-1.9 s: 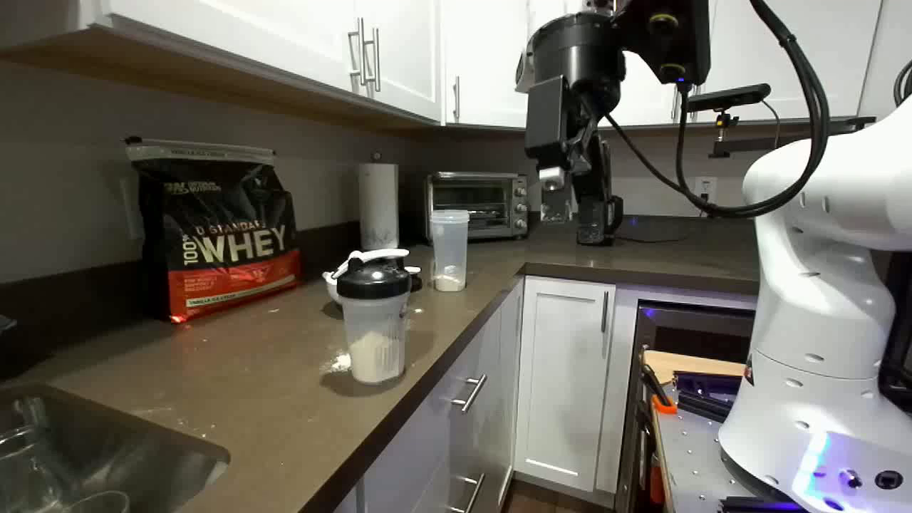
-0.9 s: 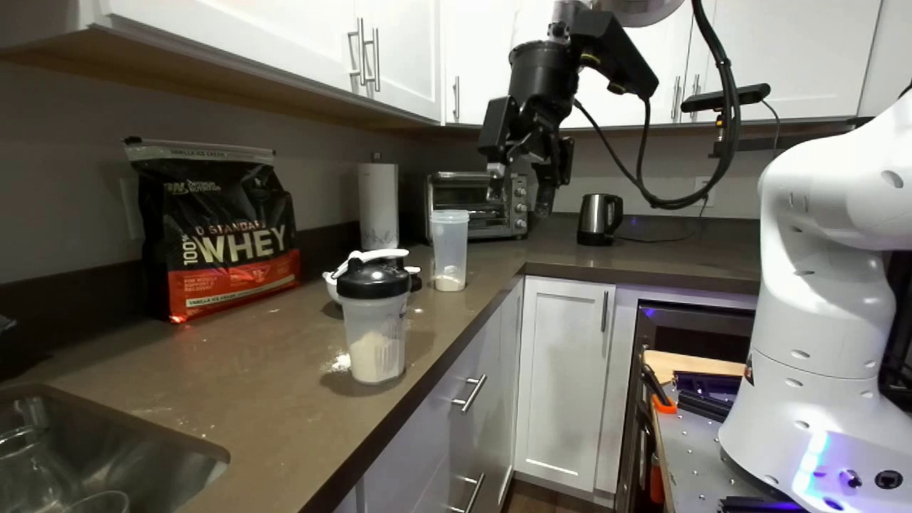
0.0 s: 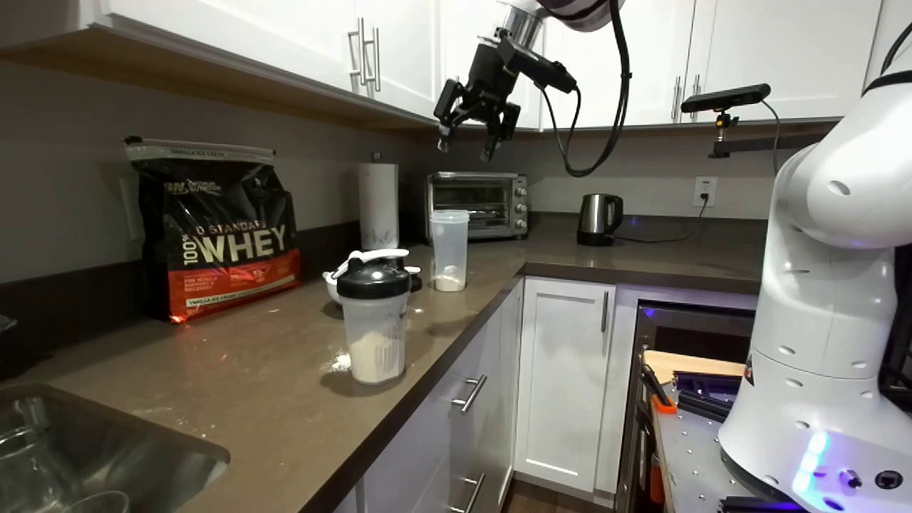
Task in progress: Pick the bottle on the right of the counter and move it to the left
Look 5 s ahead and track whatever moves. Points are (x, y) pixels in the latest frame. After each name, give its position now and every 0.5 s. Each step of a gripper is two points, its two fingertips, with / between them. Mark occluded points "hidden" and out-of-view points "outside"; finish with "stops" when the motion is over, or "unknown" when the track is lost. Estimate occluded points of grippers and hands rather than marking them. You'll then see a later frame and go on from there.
gripper: (484, 162)/(445, 152) (488, 165)/(452, 161) (505, 182)/(469, 179) (502, 183)/(466, 180) (480, 182)/(445, 178) (485, 187)/(450, 186) (495, 191)/(459, 192) (494, 210)/(458, 211) (491, 221)/(455, 221) (478, 225)/(455, 224) (473, 226)/(449, 225)

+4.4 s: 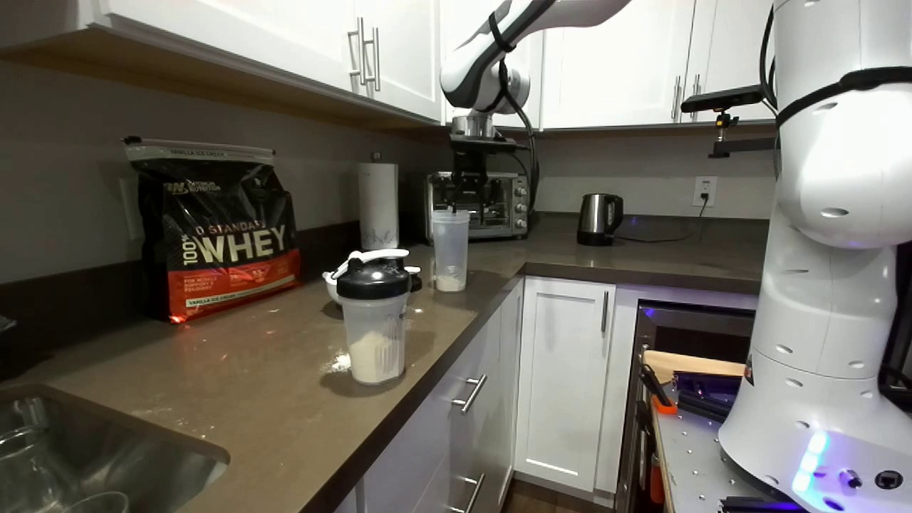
clear lidless shaker bottle: (450, 249) (448, 248) (446, 247) (445, 245) (443, 224) (427, 210) (405, 198) (385, 191) (367, 192) (355, 204) (351, 227)
gripper: (481, 224)/(455, 224) (475, 225)/(448, 224) (465, 228)/(454, 227) (463, 225)/(460, 225) (464, 208)/(461, 207) (458, 179)/(454, 179) (431, 171)/(427, 170) (409, 170)/(405, 168) (393, 169)/(389, 168) (381, 178)/(376, 177) (376, 197)/(372, 196)

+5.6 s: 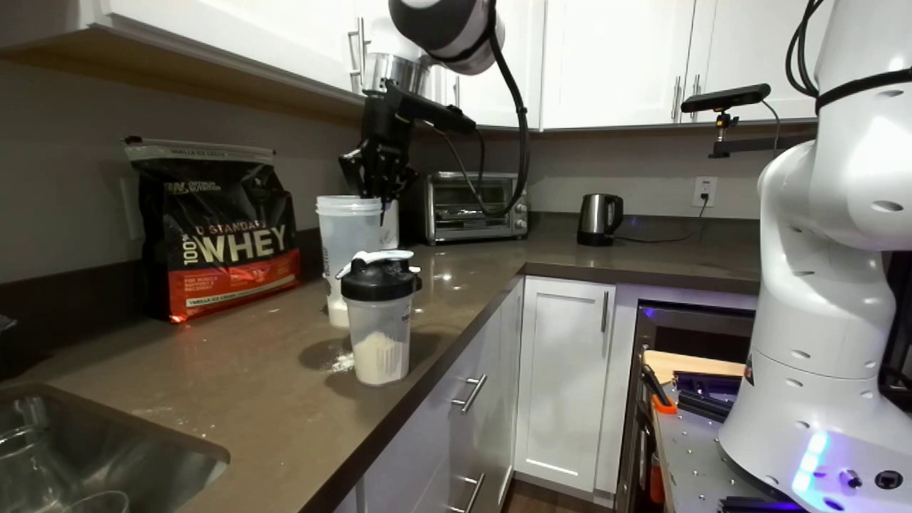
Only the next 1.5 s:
clear lidless shaker bottle: (349, 259) (341, 275) (335, 284) (339, 289)
gripper: (375, 226)/(371, 225) (366, 241)/(361, 241) (359, 250)/(354, 250) (363, 237)/(336, 237)

